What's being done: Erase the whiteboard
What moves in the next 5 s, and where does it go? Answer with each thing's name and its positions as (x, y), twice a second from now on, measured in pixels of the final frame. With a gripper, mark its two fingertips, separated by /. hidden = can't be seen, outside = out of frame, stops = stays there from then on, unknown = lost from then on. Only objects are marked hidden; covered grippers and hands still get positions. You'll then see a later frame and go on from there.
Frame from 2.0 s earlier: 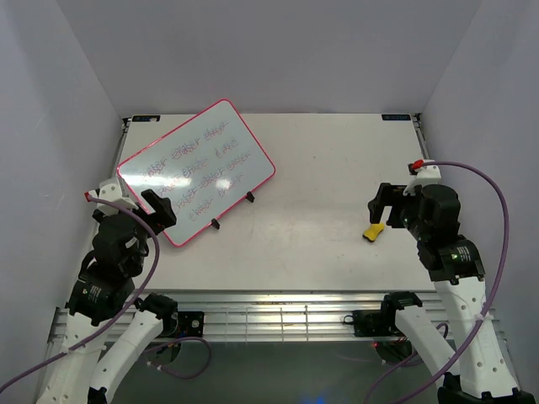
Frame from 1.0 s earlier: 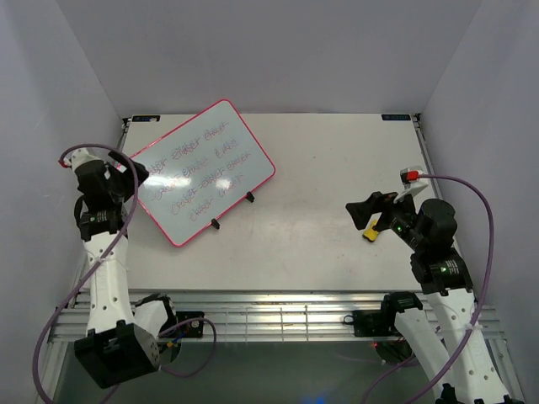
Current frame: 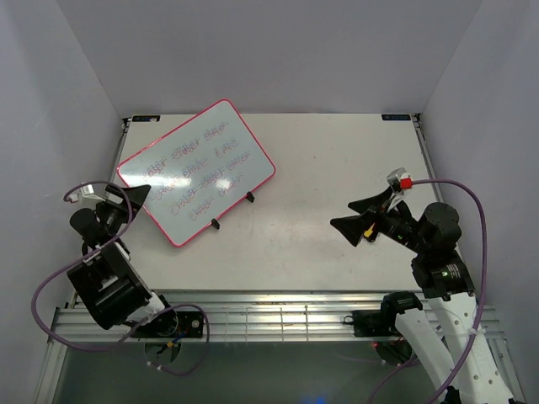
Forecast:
pink-framed whiteboard: (197, 172) (197, 172) (196, 171) (195, 170) (194, 169) (231, 181) (269, 194) (269, 219) (280, 238) (281, 241) (281, 243)
robot's left gripper: (140, 198)/(148, 185) (146, 188)/(150, 181) (150, 184)/(151, 182) (152, 181)/(152, 181) (148, 174)/(148, 174) (149, 153)/(149, 153) (227, 174)/(227, 173) (227, 202)/(227, 202) (236, 216)/(236, 216) stops
robot's right gripper: (331, 219)/(347, 203) (327, 224)/(343, 206) (326, 223)/(343, 206) (326, 224)/(343, 207) (326, 224)/(343, 206) (327, 220)/(344, 205) (351, 197)/(377, 198) (361, 212)/(389, 219) (364, 226)/(385, 235) (366, 227)/(382, 235) (368, 224)/(382, 231)

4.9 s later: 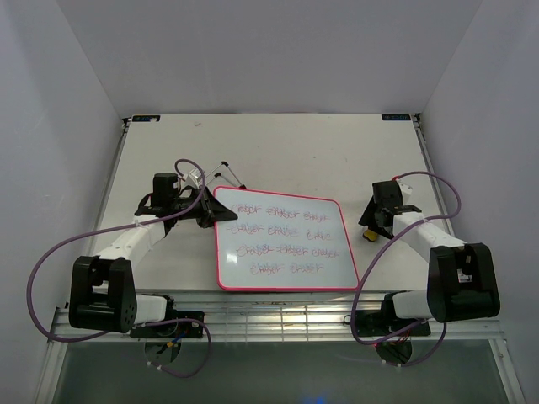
yellow eraser: (373, 231) (372, 231) (368, 228) (326, 218) (239, 204) (245, 211) (241, 210) (249, 209) (279, 214) (290, 218) (322, 226)
robot's right gripper: (367, 223)/(383, 231) (369, 224)/(381, 230) (370, 225)/(378, 228) (334, 206)/(342, 207) (229, 207)/(234, 201) (236, 212)/(241, 206) (251, 213)/(257, 207) (226, 208)/(232, 202) (277, 214)/(283, 210) (241, 224)/(247, 218) (321, 226)/(329, 226)

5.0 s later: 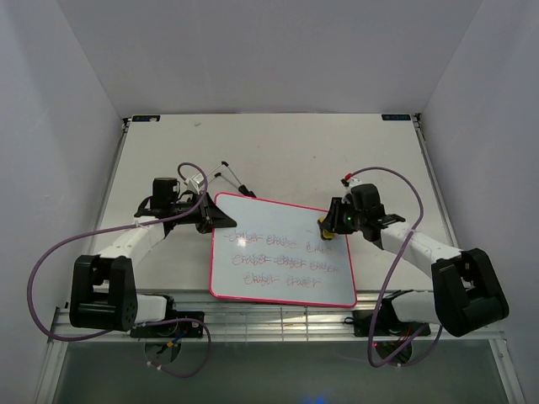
yellow eraser: (326, 227) (294, 230) (315, 231) (338, 231) (260, 236) (337, 243) (311, 239) (291, 233) (302, 234) (221, 238) (239, 225)
robot's right gripper: (322, 226)/(329, 226) (284, 231)/(291, 229) (325, 225)/(331, 227) (335, 228)/(341, 230) (257, 235)/(264, 232) (332, 238)/(339, 240) (310, 237)/(317, 237) (278, 231)/(285, 230) (297, 229)/(304, 228) (215, 238)/(221, 233) (238, 221)/(246, 217)

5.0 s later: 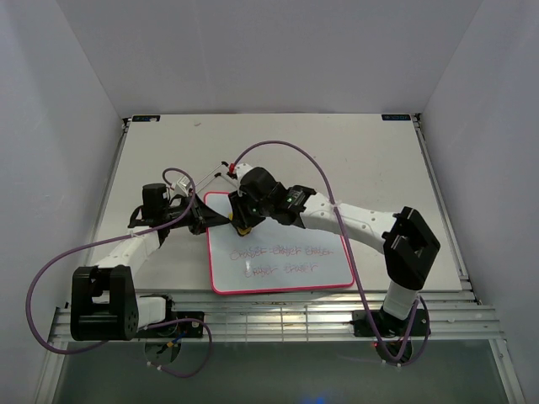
yellow eraser: (240, 224) (242, 231) (228, 260) (285, 252) (258, 256) (246, 251) (329, 247) (300, 254) (320, 255) (277, 267) (312, 258)
robot's right gripper: (233, 223)/(240, 219) (244, 224)/(251, 220) (223, 261)/(228, 255) (300, 246)/(307, 244) (248, 252)/(254, 248) (244, 249)/(250, 245) (328, 244)/(335, 245) (295, 251)/(301, 250) (324, 254)/(332, 254) (268, 265)/(274, 262) (311, 254)/(319, 254)

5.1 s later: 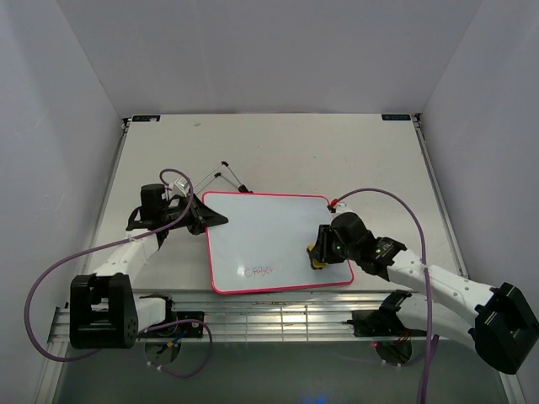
pink-framed whiteboard: (274, 242) (273, 242) (273, 242) (273, 242) (273, 242) (273, 242) (273, 241) (273, 241) (273, 240) (270, 232) (266, 213)
yellow eraser: (317, 257) (238, 273) (277, 265) (231, 264) (224, 244) (241, 222) (233, 212) (282, 210) (332, 217) (358, 201) (362, 203)
robot's left gripper: (226, 220)/(226, 220) (226, 220)/(226, 220) (226, 220)/(226, 220) (225, 220)/(226, 220) (226, 220)/(226, 220) (226, 220)/(226, 220) (226, 221)/(226, 220) (226, 221)/(226, 221) (226, 219)/(227, 218) (224, 212)/(224, 212) (221, 200)/(222, 200)
robot's right gripper: (310, 254)/(318, 254) (232, 272)/(238, 266) (270, 265)/(277, 261) (239, 262)/(246, 257) (214, 240)/(220, 235) (246, 223)/(253, 218) (220, 211)/(226, 205) (271, 211)/(277, 207) (323, 216)/(330, 216) (356, 199)/(364, 200) (358, 200)/(374, 202)

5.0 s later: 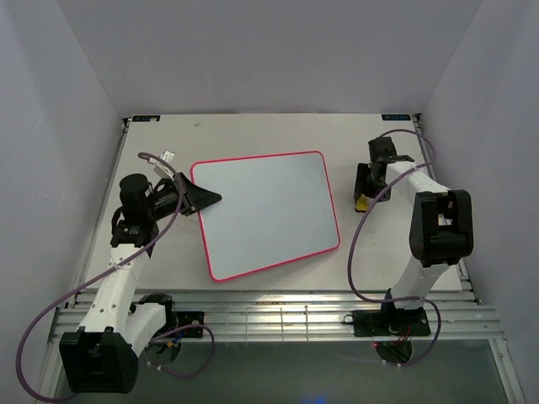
pink-framed whiteboard: (265, 212) (257, 174) (231, 146) (221, 146) (216, 157) (210, 161) (207, 166) (206, 168) (200, 174) (195, 177) (195, 178)
robot's left gripper: (221, 196)/(221, 196) (215, 167)/(215, 167) (190, 148)/(191, 148) (178, 149)/(178, 150) (174, 161)/(174, 161) (168, 167)/(168, 167) (166, 177)/(166, 177) (165, 181)/(166, 181) (157, 192)/(158, 191) (148, 196)/(154, 195) (132, 193)/(153, 192)
robot's right gripper: (359, 198)/(375, 200) (352, 199)/(370, 202) (341, 198)/(364, 199) (335, 199)/(357, 198) (332, 201)/(353, 199) (330, 202)/(351, 199) (327, 204)/(347, 200) (325, 204)/(345, 200) stops

